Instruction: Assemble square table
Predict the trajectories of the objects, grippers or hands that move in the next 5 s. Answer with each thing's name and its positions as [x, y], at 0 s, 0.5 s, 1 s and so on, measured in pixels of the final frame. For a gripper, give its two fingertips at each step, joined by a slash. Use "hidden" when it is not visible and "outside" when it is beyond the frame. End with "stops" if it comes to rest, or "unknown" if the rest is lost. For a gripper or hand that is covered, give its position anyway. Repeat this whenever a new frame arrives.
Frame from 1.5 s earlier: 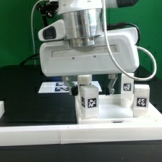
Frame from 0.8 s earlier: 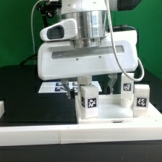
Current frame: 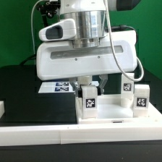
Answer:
gripper: [82, 97]/[96, 95] [82, 96]/[95, 97] [85, 96]/[94, 97] [86, 95]/[94, 98] [81, 95]/[103, 99] [77, 96]/[108, 97] [77, 98]/[108, 96] [76, 99]/[105, 95] [84, 98]/[97, 96] [83, 97]/[96, 96] [83, 96]/[95, 97]

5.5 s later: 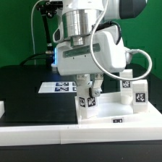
white table leg with tags: [87, 102] [88, 103] [88, 103] [88, 103] [88, 103] [88, 103] [88, 103] [88, 103] [86, 104] [83, 104] [85, 104]
white square tabletop: [116, 108] [116, 111] [116, 111] [116, 111] [116, 111] [116, 111] [116, 111] [115, 111] [112, 112] [111, 112] [114, 111]
gripper: [85, 96]/[93, 96] [82, 95]/[96, 97] [80, 96]/[106, 97] [78, 98]/[108, 96] [80, 99]/[109, 96] [78, 100]/[104, 95] [75, 100]/[95, 94] [77, 98]/[89, 95] [78, 98]/[88, 95] [74, 97]/[88, 96] [77, 97]/[90, 97]

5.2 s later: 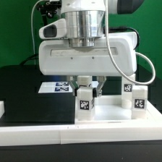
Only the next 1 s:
gripper: [80, 96]/[94, 97] [81, 95]/[93, 97] [76, 94]/[100, 98]

